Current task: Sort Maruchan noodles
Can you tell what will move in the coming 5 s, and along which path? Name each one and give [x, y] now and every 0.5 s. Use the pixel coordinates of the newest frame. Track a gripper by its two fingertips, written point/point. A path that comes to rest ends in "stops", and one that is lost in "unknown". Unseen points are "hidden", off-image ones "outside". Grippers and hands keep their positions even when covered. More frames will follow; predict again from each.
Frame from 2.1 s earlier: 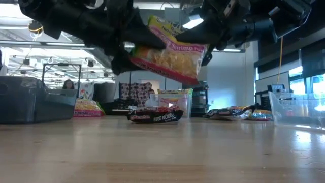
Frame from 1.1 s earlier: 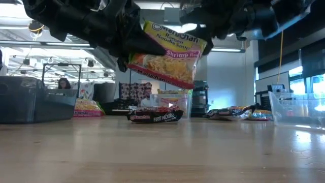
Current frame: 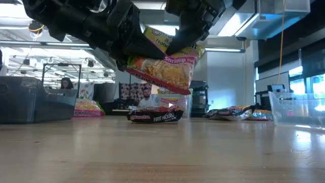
yellow and pink shrimp ramen packet: [165, 60] [172, 43] [177, 45] [176, 59] [174, 76] [175, 92] [175, 100] stops
robot's left gripper: [161, 64]/[164, 57] [131, 72]/[132, 65] [132, 83]/[133, 80] [133, 84]/[135, 81] [133, 85]/[134, 81] [133, 85]/[134, 81] [133, 85]/[134, 81] [133, 85]/[134, 81] [145, 76]/[148, 70] [119, 77]/[123, 80] [84, 86]/[91, 90]
robot's right gripper: [168, 53]/[167, 56] [174, 37]/[174, 38] [176, 41]/[176, 41] [175, 53]/[176, 54] [173, 74]/[174, 74] [174, 90]/[174, 90] [173, 98]/[173, 98] [175, 82]/[177, 83] [194, 56]/[195, 59] [202, 71]/[200, 75] [201, 68]/[198, 73]

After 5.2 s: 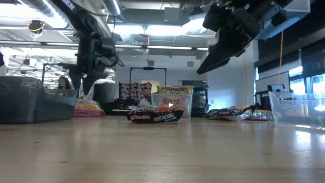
green-edged lime chili shrimp ramen packet: [86, 108] [91, 111] [92, 111] [96, 112] [100, 113] [97, 114] [92, 117] [113, 120] [136, 121] [136, 121] [143, 121]
robot's left gripper: [79, 92]/[87, 95] [86, 105]/[93, 105] [100, 105]/[106, 105] [101, 111]/[108, 111] [107, 112]/[114, 112] [101, 114]/[109, 113] [86, 116]/[92, 115] [131, 113]/[126, 108] [138, 79]/[131, 66] [116, 102]/[104, 103] [123, 113]/[117, 124]
robot's right gripper: [202, 68]/[199, 73] [201, 68]/[198, 73] [199, 67]/[197, 72] [198, 66]/[196, 71] [198, 66]/[196, 71] [199, 67]/[196, 71] [201, 69]/[198, 73] [201, 68]/[199, 74] [191, 54]/[191, 64] [177, 82]/[181, 102] [171, 105]/[180, 129]

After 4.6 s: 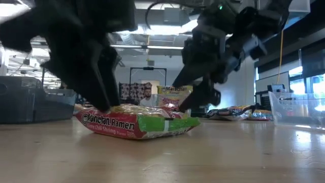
green-edged lime chili shrimp ramen packet: [136, 121] [145, 120] [136, 120] [128, 118] [129, 118] [131, 118] [142, 114] [160, 107] [168, 91] [177, 64] [182, 42]
robot's left gripper: [116, 109]/[105, 114] [123, 112]/[117, 123] [126, 111]/[120, 121] [128, 108]/[122, 118] [129, 98]/[123, 108] [101, 99]/[92, 103] [105, 131]/[98, 146] [119, 125]/[117, 138] [105, 108]/[95, 118] [107, 85]/[95, 90] [112, 114]/[103, 121]
robot's right gripper: [174, 88]/[180, 110] [171, 105]/[179, 130] [151, 103]/[160, 130] [142, 86]/[148, 117] [146, 93]/[153, 120] [148, 96]/[157, 117] [150, 104]/[158, 127] [145, 83]/[150, 115] [152, 83]/[153, 93] [177, 46]/[176, 54] [177, 31]/[177, 36]

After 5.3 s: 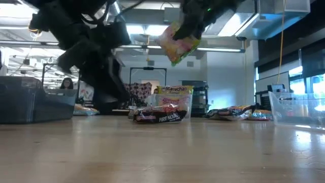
yellow and pink shrimp ramen packet: [175, 101] [175, 101] [176, 102] [183, 102] [184, 102] hidden hidden hidden hidden hidden hidden
green-edged lime chili shrimp ramen packet: [178, 43] [178, 72] [180, 84] [187, 95] [185, 101] stops
black Fire Noodle packet: [158, 114] [158, 114] [158, 114] [158, 114] [158, 114] [158, 114] [158, 114] [158, 114] [155, 115] [149, 116] [150, 115]
small clear plastic bin: [171, 106] [171, 106] [174, 106] [184, 106] stops
robot's left gripper: [131, 98]/[128, 100] [134, 86]/[134, 84] [134, 86]/[133, 83] [135, 85]/[135, 81] [135, 85]/[135, 81] [135, 85]/[135, 81] [137, 82]/[138, 78] [137, 93]/[141, 88] [129, 107]/[135, 107] [129, 103]/[136, 103] [122, 110]/[124, 103]
robot's right gripper: [173, 39]/[174, 41] [172, 71]/[172, 73] [177, 80]/[177, 81] [184, 93]/[184, 94] [181, 100]/[181, 101] [183, 94]/[183, 94] [195, 58]/[194, 62] [172, 90]/[173, 92] [174, 109]/[175, 111] [180, 107]/[175, 111] [171, 98]/[173, 98]

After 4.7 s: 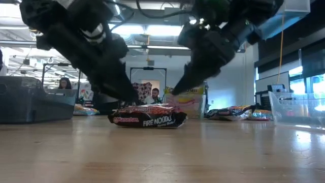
black Fire Noodle packet: [148, 116] [152, 115] [158, 114] [161, 114] [161, 114] [164, 111] [167, 114] [165, 114] [163, 114] [160, 113] [158, 113]
robot's left gripper: [132, 101]/[138, 97] [120, 116]/[122, 113] [128, 107]/[133, 106] [133, 87]/[136, 81] [138, 89]/[140, 86] [135, 114]/[136, 114] [135, 123]/[137, 124] [125, 116]/[124, 113] [136, 113]/[139, 110] stops
robot's right gripper: [176, 90]/[174, 94] [173, 112]/[175, 111] [186, 103]/[185, 106] [194, 80]/[196, 97] [185, 101]/[195, 124] [177, 105]/[190, 128] [168, 97]/[179, 120] [166, 104]/[178, 126] [165, 102]/[176, 124] [159, 96]/[170, 120] [152, 88]/[162, 111]

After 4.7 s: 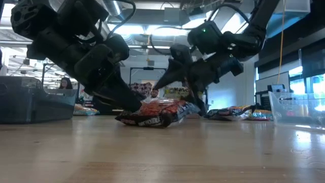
black Fire Noodle packet: [158, 113] [158, 113] [157, 114] [157, 113] [157, 112] [158, 111] [173, 92] [225, 67] [268, 57] [276, 68] [283, 77]
long clear plastic bin: [301, 110] [301, 110] [301, 110] [301, 110] [301, 110] [301, 110] [301, 110] [301, 110] [299, 110] [295, 110] [292, 110]
robot's left gripper: [137, 113]/[140, 111] [135, 112]/[137, 111] [135, 112]/[137, 111] [135, 112]/[138, 111] [136, 111]/[138, 110] [139, 107]/[142, 104] [130, 74]/[131, 63] [132, 66]/[134, 56] [136, 64]/[139, 54] stops
robot's right gripper: [151, 86]/[161, 111] [155, 90]/[164, 111] [166, 95]/[175, 112] [158, 96]/[167, 119] [155, 94]/[164, 118] [156, 101]/[160, 112] [173, 85]/[173, 91] [233, 54]/[230, 59] [292, 57]/[286, 60] [310, 72]/[303, 73] [284, 75]/[278, 76]

